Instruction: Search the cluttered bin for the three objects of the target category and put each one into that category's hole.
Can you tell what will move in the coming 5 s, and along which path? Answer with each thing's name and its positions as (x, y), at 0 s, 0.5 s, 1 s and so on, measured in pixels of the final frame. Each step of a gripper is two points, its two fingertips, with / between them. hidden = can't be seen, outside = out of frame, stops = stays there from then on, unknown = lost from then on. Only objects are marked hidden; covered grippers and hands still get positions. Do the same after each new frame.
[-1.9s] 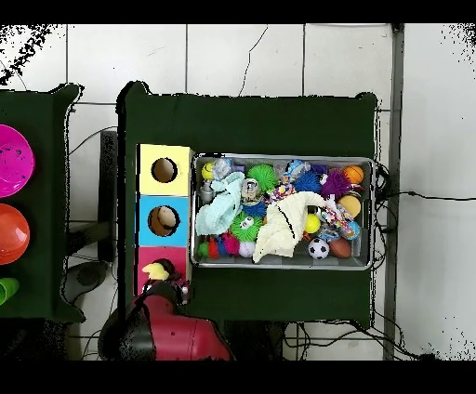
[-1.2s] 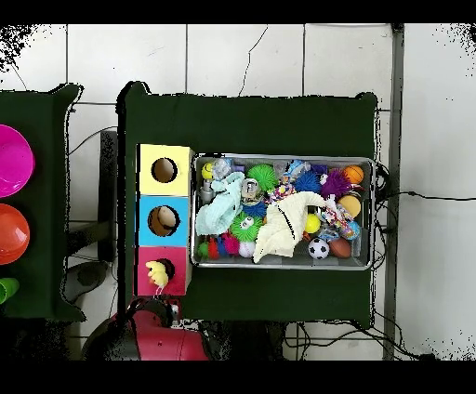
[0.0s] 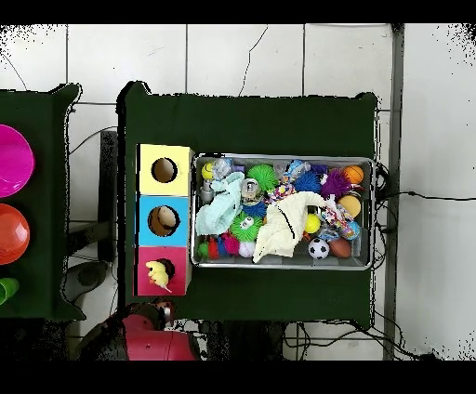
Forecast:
gripper: (165, 297)/(165, 297) (162, 298)/(162, 298) (165, 296)/(165, 296) (162, 292)/(162, 292) (154, 287)/(154, 287) (151, 279)/(151, 279) (164, 267)/(164, 267) (170, 255)/(170, 255) (169, 255)/(169, 255) (161, 261)/(161, 261) (159, 264)/(159, 264)

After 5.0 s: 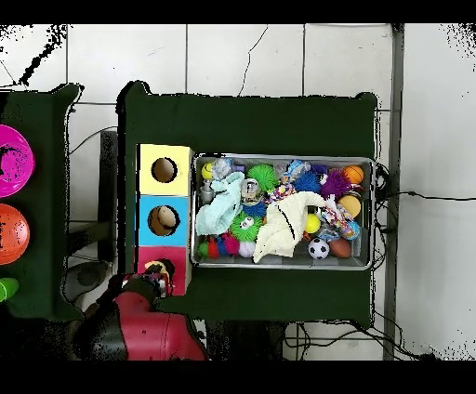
gripper: (159, 264)/(159, 264) (166, 268)/(166, 268) (175, 265)/(175, 265) (175, 263)/(175, 263) (174, 263)/(174, 263) (172, 263)/(172, 263) (165, 266)/(165, 266) (166, 264)/(166, 264) (164, 267)/(164, 267) (157, 277)/(157, 277) (155, 297)/(155, 297)

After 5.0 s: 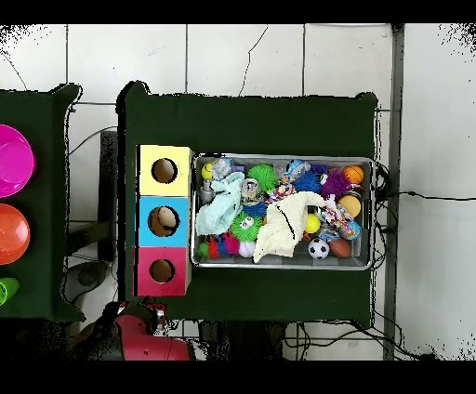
gripper: (155, 297)/(155, 297) (161, 291)/(161, 291) (185, 281)/(185, 281) (215, 258)/(215, 258) (215, 236)/(215, 236) (204, 221)/(211, 221) (201, 211)/(219, 212) (214, 202)/(232, 204) (224, 194)/(241, 195) (224, 199)/(239, 199) (231, 203)/(245, 202)

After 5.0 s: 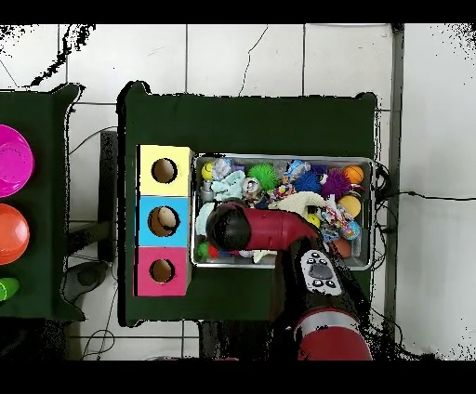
light blue towel: (221, 205) (222, 203) (223, 201) (225, 201) (240, 201) (274, 209) (304, 214) (306, 212) (304, 212) (303, 211) (299, 209)
clear toy capsule: (251, 190) (250, 188) (250, 190) (253, 191) (265, 192) hidden (270, 189) stops
gripper: (231, 203)/(245, 202) (233, 202)/(245, 201) (238, 202)/(238, 202) (239, 202)/(239, 202) (263, 205)/(263, 205) (300, 214)/(301, 214) (328, 214)/(328, 214) (320, 214)/(326, 213) (310, 211)/(324, 209) (307, 207)/(321, 205) (290, 189)/(305, 184)

